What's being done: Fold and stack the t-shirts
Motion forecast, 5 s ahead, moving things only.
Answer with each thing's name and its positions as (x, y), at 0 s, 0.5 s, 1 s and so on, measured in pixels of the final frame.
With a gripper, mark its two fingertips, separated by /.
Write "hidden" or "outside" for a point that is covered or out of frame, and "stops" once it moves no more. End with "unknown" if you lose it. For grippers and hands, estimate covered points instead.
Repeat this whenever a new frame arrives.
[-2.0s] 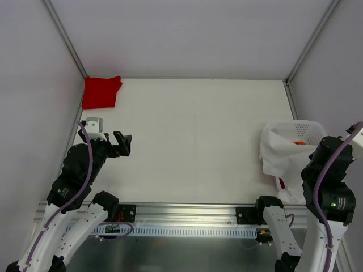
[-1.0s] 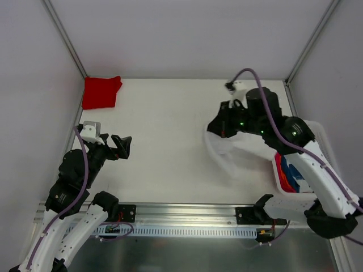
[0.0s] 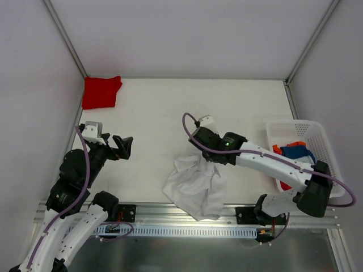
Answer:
white t-shirt: (197, 185) (199, 183) (200, 182) (200, 182) (200, 182) (200, 182) (200, 182) (200, 182) (197, 180) (186, 174) (180, 172)
robot's left gripper: (109, 133)/(132, 136) (145, 139)/(161, 146) (164, 158)/(183, 164) (172, 151)/(191, 155) (169, 154)/(187, 156) (165, 160)/(183, 162) (178, 164)/(186, 164) (181, 166)/(182, 166) (173, 151)/(173, 151) (155, 136)/(156, 136) (151, 132)/(152, 133)
robot's right gripper: (212, 151)/(212, 151) (215, 141)/(224, 140) (223, 143)/(246, 142) (223, 154)/(246, 152) (223, 155)/(246, 153) (223, 156)/(245, 154) (222, 157)/(245, 155) (222, 159)/(244, 156) (191, 177)/(213, 171) (197, 199)/(219, 193) (195, 207)/(216, 201)

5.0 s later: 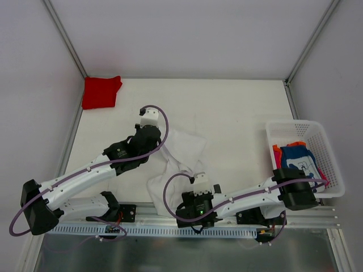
robot's left gripper: (151, 132)/(152, 132) (152, 135)/(152, 135) (152, 137)/(153, 137) (152, 139)/(152, 140) (153, 141)/(153, 141) (153, 141)/(153, 141) (152, 141)/(153, 142) (153, 142)/(153, 142) (143, 139)/(164, 143) (159, 132)/(179, 138) (183, 152)/(200, 159)
robot's right gripper: (194, 206)/(215, 201) (198, 206)/(218, 201) (176, 200)/(196, 193) (173, 200)/(192, 192) (166, 198)/(186, 189) (161, 199)/(180, 189) (163, 200)/(181, 192) (174, 196)/(174, 196) (182, 191)/(182, 191) (201, 190)/(201, 190) (219, 191)/(219, 191)

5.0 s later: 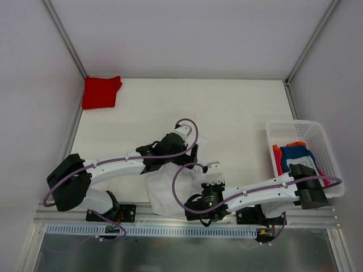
robot's left gripper: (180, 153)/(197, 160) (190, 154)/(207, 161) (183, 168)/(202, 172) (173, 179)/(192, 184) (179, 171)/(199, 177) (183, 170)/(202, 175) (172, 166)/(191, 168) (172, 167)/(191, 170) (177, 169)/(195, 174) (183, 171)/(189, 173) (186, 173)/(187, 173)
robot's right gripper: (217, 191)/(218, 191) (219, 191)/(219, 191) (220, 191)/(221, 191) (222, 191)/(222, 191) (223, 192)/(223, 192) (227, 193)/(227, 193) stops

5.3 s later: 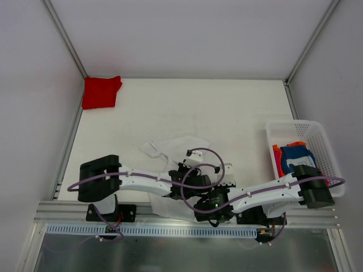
white t-shirt: (181, 178) (180, 175) (182, 161) (183, 156) (183, 157) (182, 159) (178, 159) (180, 152) (184, 145) (187, 138) (186, 136)
robot's left gripper: (186, 169)/(187, 169) (155, 121)/(156, 121) (102, 117)/(102, 117) (112, 116)/(113, 116) (65, 114)/(65, 114) (72, 143)/(72, 144) (94, 125)/(94, 126) (135, 117)/(136, 117) (149, 102)/(150, 102) (138, 91)/(139, 91) (126, 85)/(144, 85)
robot's right gripper: (228, 192)/(228, 192) (226, 174)/(226, 174) (263, 133)/(263, 133) (281, 123)/(281, 123) (285, 108)/(285, 108) (326, 125)/(326, 125) (282, 117)/(282, 117) (258, 111)/(259, 111) (253, 107)/(253, 107) (238, 98)/(238, 98) (226, 86)/(244, 87)

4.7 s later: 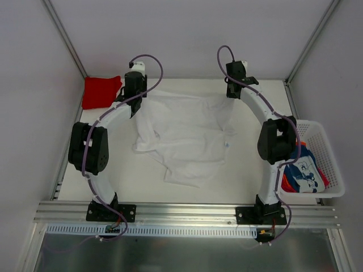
robot's left gripper: (133, 87)/(141, 88) (126, 82)/(144, 83) (149, 120)/(169, 125) (136, 139)/(153, 144) (141, 138)/(157, 144) (147, 137)/(163, 144) (143, 135)/(159, 141) (139, 134)/(155, 140) (139, 137)/(154, 142) (148, 141)/(148, 142) (148, 141)/(148, 141)
robot's right gripper: (235, 95)/(235, 95) (228, 85)/(246, 86) (218, 114)/(240, 115) (233, 138)/(256, 141) (236, 144)/(259, 147) (233, 146)/(256, 148) (237, 146)/(260, 149) (235, 146)/(259, 149) (235, 146)/(259, 149) (236, 147)/(260, 150) (217, 169)/(239, 169)

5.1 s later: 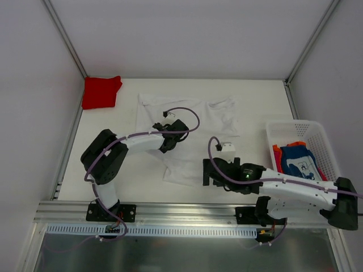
white t-shirt: (187, 137) (187, 137) (187, 137) (187, 137) (189, 139) (195, 146) (188, 156) (189, 179) (192, 185) (196, 184) (207, 173)
robot's left gripper: (149, 139)/(150, 139) (147, 139)/(147, 139) (147, 138)/(147, 138) (147, 139)/(147, 139) (146, 139)/(147, 139) (140, 113)/(140, 113) (97, 117)/(97, 117) (73, 163)/(73, 164) (37, 184)/(37, 184) (104, 127)/(105, 128) (125, 127)/(126, 127)
robot's right gripper: (205, 176)/(225, 175) (185, 186)/(205, 188) (186, 187)/(205, 189) (188, 179)/(207, 182) (197, 181)/(197, 181) (228, 144)/(228, 144) (269, 137)/(269, 137) (275, 153)/(275, 153) (298, 156)/(298, 156) (269, 139)/(269, 139) (265, 144)/(265, 144)

